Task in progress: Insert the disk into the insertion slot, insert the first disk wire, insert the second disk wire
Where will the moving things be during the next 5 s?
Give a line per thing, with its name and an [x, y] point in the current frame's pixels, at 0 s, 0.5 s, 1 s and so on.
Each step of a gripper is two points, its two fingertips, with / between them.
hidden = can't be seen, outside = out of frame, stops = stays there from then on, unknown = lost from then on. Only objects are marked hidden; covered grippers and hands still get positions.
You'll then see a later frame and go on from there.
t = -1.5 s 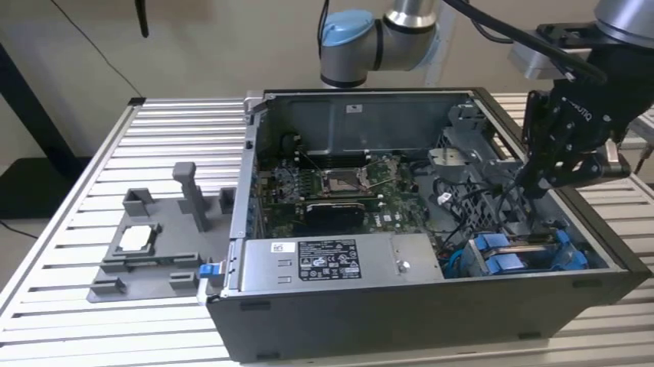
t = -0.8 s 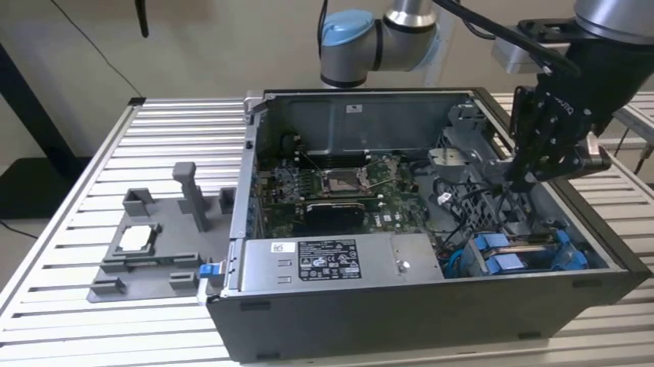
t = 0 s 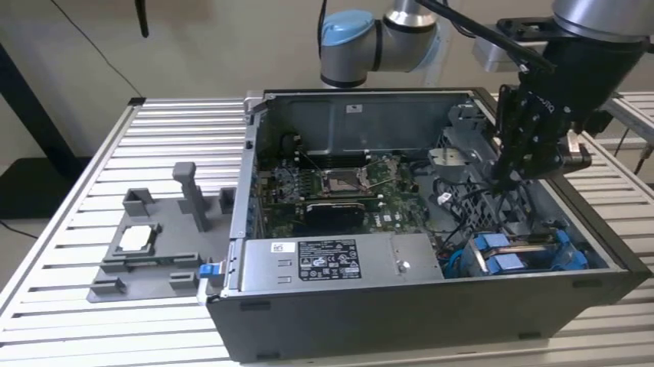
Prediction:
gripper: [497, 178]/[503, 188] [493, 179]/[499, 189] [491, 180]/[498, 191] [488, 183]/[495, 193] [485, 184]/[492, 195] [485, 184]/[492, 195] [487, 187]/[490, 192] [487, 187]/[490, 191] [488, 188]/[490, 192] [492, 192]/[495, 196] [496, 199]/[498, 203]

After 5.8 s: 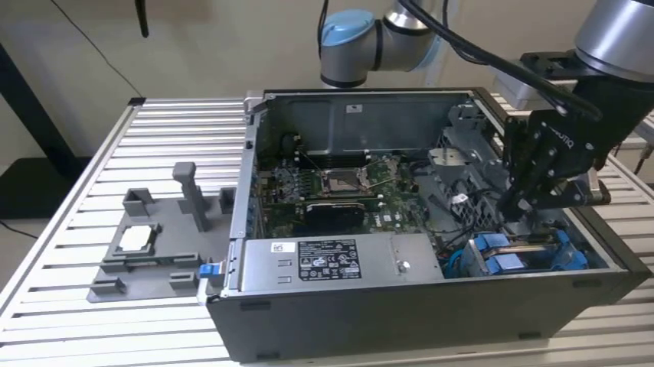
gripper: [506, 211]/[509, 215] [512, 218]/[515, 222] [517, 220]/[520, 225] [518, 221]/[521, 225] [518, 222]/[521, 227] [519, 223]/[522, 228] [519, 225]/[522, 229] [520, 227]/[523, 231] stops

